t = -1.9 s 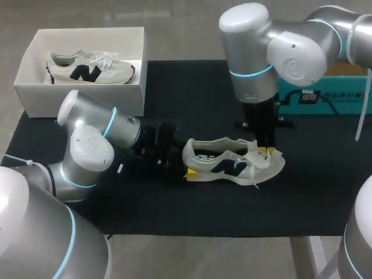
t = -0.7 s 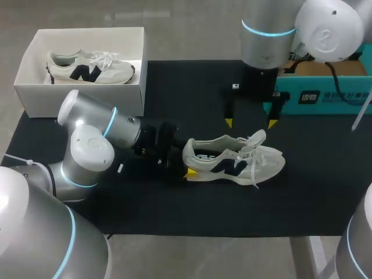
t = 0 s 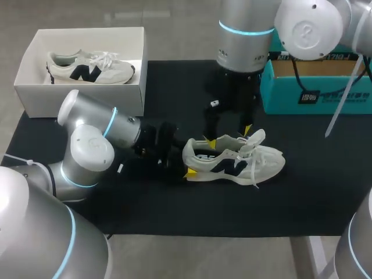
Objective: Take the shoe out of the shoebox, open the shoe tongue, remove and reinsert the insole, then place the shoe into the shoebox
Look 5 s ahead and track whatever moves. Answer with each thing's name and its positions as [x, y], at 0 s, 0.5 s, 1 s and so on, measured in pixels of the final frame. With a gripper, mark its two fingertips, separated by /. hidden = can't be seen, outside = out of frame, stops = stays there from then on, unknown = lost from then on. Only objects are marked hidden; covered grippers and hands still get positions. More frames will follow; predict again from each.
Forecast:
robot's right gripper: [213, 149]/[240, 137] [205, 145]/[217, 129] [211, 138]/[211, 136] [211, 138]/[211, 138] [218, 139]/[218, 139] [218, 140]/[218, 139] [218, 138]/[218, 138] [220, 146]/[220, 146] [228, 151]/[228, 151] [226, 162]/[226, 162] [224, 159]/[225, 154]

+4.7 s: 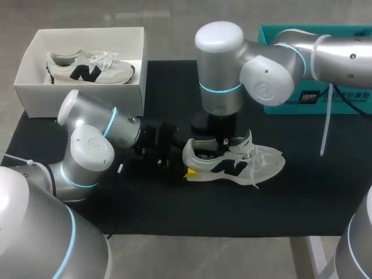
black insole with white logo: [233, 163] [233, 163] [233, 163] [233, 163] [233, 164] [233, 164] [233, 163] [235, 160] [238, 158] stops
robot's right gripper: [226, 158]/[226, 158] [225, 161]/[227, 154] [224, 160]/[226, 152] [222, 167]/[224, 158] [223, 166]/[225, 160] [225, 161]/[226, 160] [229, 162]/[229, 161] [231, 152]/[231, 151] [244, 153]/[244, 153] [237, 150]/[237, 149] [235, 146]/[235, 145]

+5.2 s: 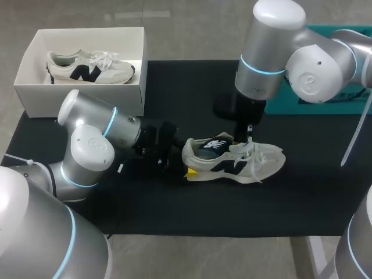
black insole with white logo: [237, 155] [234, 148] [223, 140] [218, 115] [223, 94] [231, 85] [233, 83] [236, 74] [236, 91] [235, 107] [236, 117]
robot's right gripper: [237, 146]/[237, 146] [235, 141]/[235, 140] [223, 134]/[223, 133] [220, 114]/[220, 113] [222, 83]/[222, 83] [232, 79]/[232, 79] [227, 70]/[227, 69] [239, 65]/[239, 65] [250, 70]/[250, 70] [241, 92]/[241, 92] [242, 110]/[242, 110]

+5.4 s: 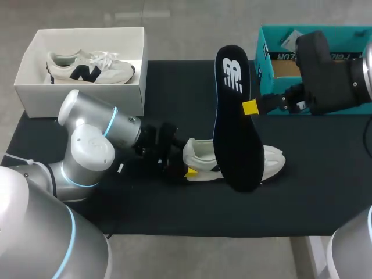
black insole with white logo: [238, 121] [242, 116] stops
robot's left gripper: [196, 156]/[196, 173] [196, 156]/[196, 173] [196, 156]/[196, 173] [194, 151]/[195, 172] [195, 145]/[195, 166] [194, 137]/[197, 159] [193, 135]/[193, 158] [189, 128]/[189, 151] [189, 128]/[188, 151] [190, 128]/[189, 152] [196, 125]/[196, 148]
robot's right gripper: [244, 111]/[244, 111] [249, 106]/[249, 105] stops

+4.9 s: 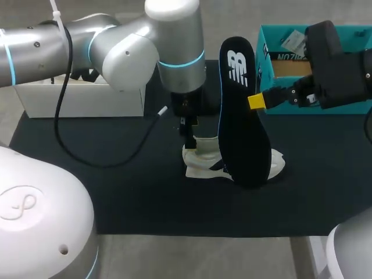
white sneaker with black logo: [234, 159] [234, 159] [234, 159] [234, 159] [233, 159] [227, 148] [219, 134] [213, 130] [214, 128] [214, 133] [220, 133]
robot's left gripper: [194, 126]/[193, 150] [213, 120]/[213, 142] [229, 128]/[228, 147] [233, 144]/[233, 148] [231, 147]/[231, 147] [232, 141]/[232, 142] [226, 127]/[226, 127] [222, 128]/[222, 127] [223, 128]/[223, 128] [223, 133]/[223, 132] [228, 133]/[227, 133]

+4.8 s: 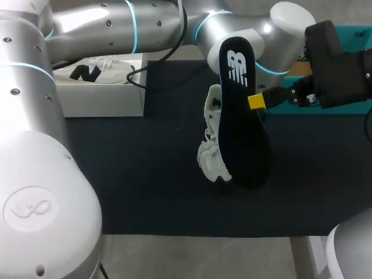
robot's left gripper: [226, 132]/[226, 132] [228, 131]/[227, 131] [227, 133]/[226, 133] [225, 134]/[225, 134] [224, 129]/[224, 129] [226, 131]/[226, 131] [228, 135]/[227, 135] [244, 131]/[225, 129] [242, 128]/[216, 125] [245, 125]/[221, 122] [239, 128]/[230, 127]

